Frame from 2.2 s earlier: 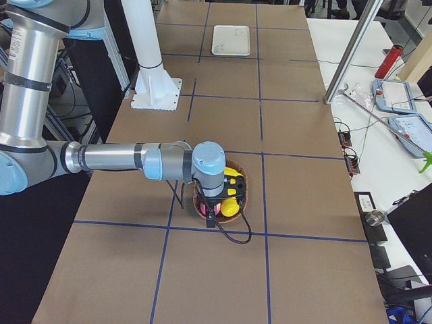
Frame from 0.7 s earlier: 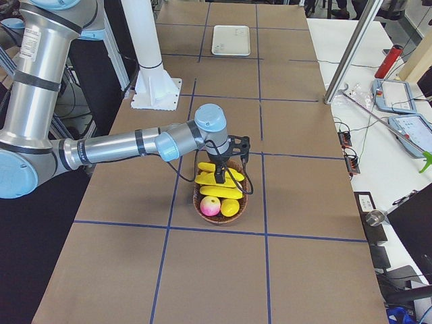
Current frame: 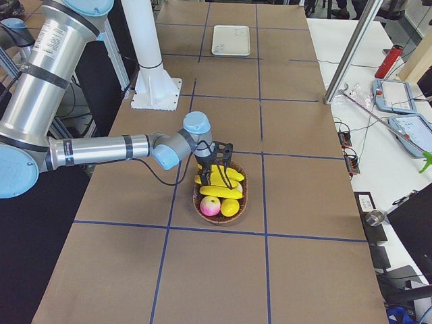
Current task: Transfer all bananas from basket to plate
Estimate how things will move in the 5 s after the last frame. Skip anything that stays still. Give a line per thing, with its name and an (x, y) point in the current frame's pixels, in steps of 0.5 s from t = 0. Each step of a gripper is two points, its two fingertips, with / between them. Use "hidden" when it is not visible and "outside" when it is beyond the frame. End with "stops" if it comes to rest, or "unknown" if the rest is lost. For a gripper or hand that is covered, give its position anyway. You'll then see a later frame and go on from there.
yellow banana: (217, 180) (217, 179) (217, 178) (217, 175) (223, 163) (233, 152) (249, 128) (258, 97) (252, 74) (249, 69) (247, 65)
robot's left gripper: outside outside outside outside outside outside outside (257, 11)/(255, 16) (259, 31)/(258, 34) (259, 37)/(261, 37) (251, 51)/(254, 51)
robot's right gripper: (214, 164)/(210, 182) (210, 170)/(206, 187) (208, 173)/(206, 184) (209, 172)/(207, 180) (211, 159)/(210, 167) (225, 146)/(224, 154) (246, 126)/(245, 133) (249, 91)/(248, 98) (241, 70)/(241, 77) (237, 66)/(236, 73) (233, 60)/(233, 67)

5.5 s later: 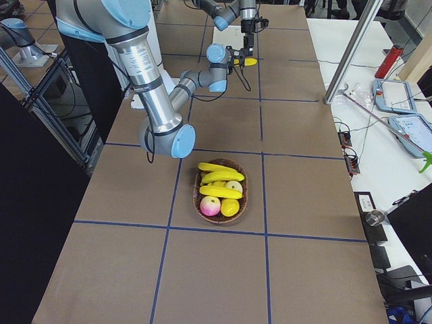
yellow banana: (244, 61) (244, 61) (244, 61) (244, 61) (245, 59) (246, 57) (245, 44) (243, 32) (240, 29) stops
robot's left gripper: (246, 59)/(249, 60) (246, 62)/(248, 63) (245, 64)/(247, 64) (245, 64)/(247, 65) (245, 64)/(246, 64) (251, 59)/(253, 59) (258, 44)/(260, 44) (248, 32)/(250, 34) (242, 27)/(243, 29) (241, 27)/(242, 30) (242, 21)/(244, 27)
robot's right gripper: (233, 58)/(232, 65) (232, 58)/(232, 65) (232, 58)/(232, 65) (232, 58)/(232, 65) (233, 54)/(233, 69) (238, 56)/(237, 73) (247, 69)/(244, 85) (250, 88)/(249, 103) (253, 103)/(255, 118) (253, 107)/(256, 122) (253, 112)/(256, 127)

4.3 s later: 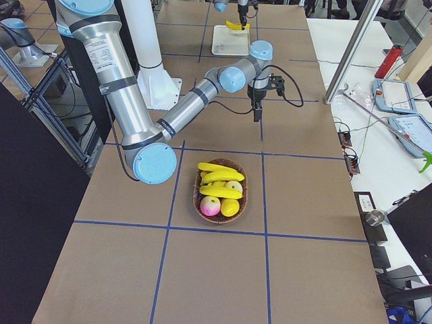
robot's left gripper: (241, 27)/(242, 30) (241, 24)/(243, 30) (246, 17)/(247, 22) stops
robot's right gripper: (253, 107)/(256, 122) (253, 109)/(256, 124) (245, 126)/(249, 141) (223, 155)/(226, 172) (217, 175)/(215, 194) (220, 185)/(216, 205) (218, 181)/(214, 199) (215, 185)/(212, 201) (214, 189)/(213, 198) (214, 183)/(213, 192) (207, 183)/(206, 192)

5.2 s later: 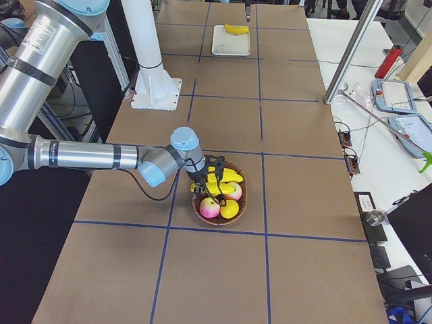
yellow banana: (213, 188) (229, 164) (246, 139) (255, 115) (255, 92) (254, 71) (251, 67) (248, 62) stops
robot's left gripper: (247, 17)/(248, 21) (247, 17)/(248, 21) (253, 18)/(253, 22) (258, 31)/(260, 33) (257, 40)/(262, 41) (256, 46)/(264, 46) (252, 53)/(261, 52) (247, 58)/(255, 57) (245, 64)/(252, 63) stops
robot's right gripper: (206, 183)/(205, 192) (219, 174)/(218, 183) (241, 143)/(242, 152) (250, 103)/(252, 110) (248, 77)/(248, 85) (242, 65)/(242, 72) (237, 60)/(238, 67) stops

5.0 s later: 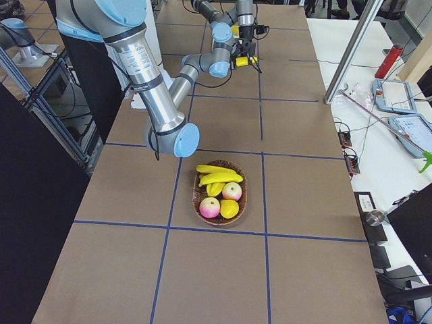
yellow banana: (245, 61) (245, 61) (245, 61) (248, 54) (253, 45) (245, 36) (238, 32) stops
robot's left gripper: (246, 65)/(250, 65) (246, 65)/(250, 64) (247, 64)/(250, 64) (250, 60)/(253, 60) (256, 46)/(259, 46) (254, 34)/(256, 35) (243, 31)/(244, 33) (238, 30)/(239, 32) (237, 30)/(238, 32) (240, 26)/(241, 30) (243, 18)/(246, 23)
robot's right gripper: (234, 59)/(235, 66) (235, 58)/(235, 66) (235, 52)/(235, 68) (237, 52)/(237, 68) (242, 57)/(242, 73) (250, 76)/(249, 91) (258, 96)/(260, 109) (261, 107)/(265, 121) (261, 108)/(265, 122) (261, 107)/(265, 121) (257, 112)/(261, 127)

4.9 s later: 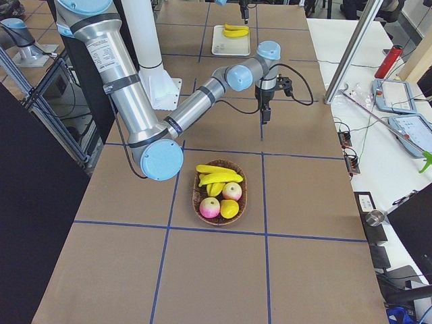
robot's right gripper: (260, 109)/(264, 123) (239, 132)/(242, 147) (220, 152)/(222, 169) (214, 159)/(216, 176) (210, 164)/(214, 179) (209, 167)/(213, 181) (207, 170)/(212, 182) (205, 174)/(210, 185) (205, 176)/(210, 188) stops

